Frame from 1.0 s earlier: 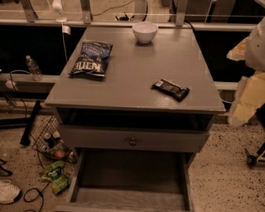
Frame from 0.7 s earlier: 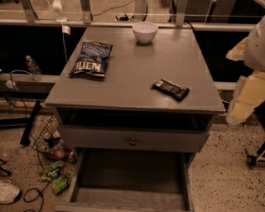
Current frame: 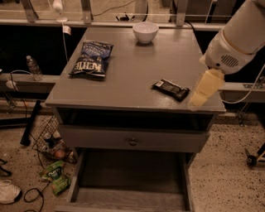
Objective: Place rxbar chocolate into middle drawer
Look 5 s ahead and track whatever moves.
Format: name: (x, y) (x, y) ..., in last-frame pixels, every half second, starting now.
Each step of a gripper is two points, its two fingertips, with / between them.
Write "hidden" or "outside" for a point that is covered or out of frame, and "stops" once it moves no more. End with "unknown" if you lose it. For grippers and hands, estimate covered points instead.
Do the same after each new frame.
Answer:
black chocolate bar: (171, 89) (171, 89) (171, 89) (171, 89) (171, 89) (172, 88) (176, 84) (181, 84) (187, 96) (193, 115) (194, 125)
robot gripper: (191, 108)/(200, 60) (171, 99)/(184, 68) (163, 95)/(177, 71) (162, 94)/(176, 74) (164, 95)/(176, 76) (166, 93)/(176, 78) (171, 88)/(176, 79) (177, 89)/(181, 78) (185, 103)/(185, 87) (192, 122)/(189, 105) (192, 132)/(190, 116)

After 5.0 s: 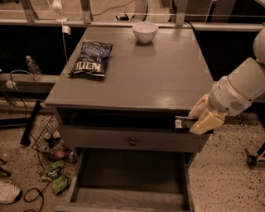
black chocolate bar: (194, 125) (198, 131) (201, 147) (201, 159) (196, 166) (190, 172) (185, 178) (179, 181) (173, 185) (173, 188) (172, 191)
robot gripper: (192, 132)/(190, 116) (195, 139)/(193, 122) (200, 153)/(197, 137) (199, 166)/(197, 149) (194, 172)/(192, 156) (189, 179)/(186, 163) (184, 184)/(182, 169) (177, 188)/(176, 173) (172, 191)/(171, 176) (172, 194)/(171, 178) (172, 196)/(170, 178)

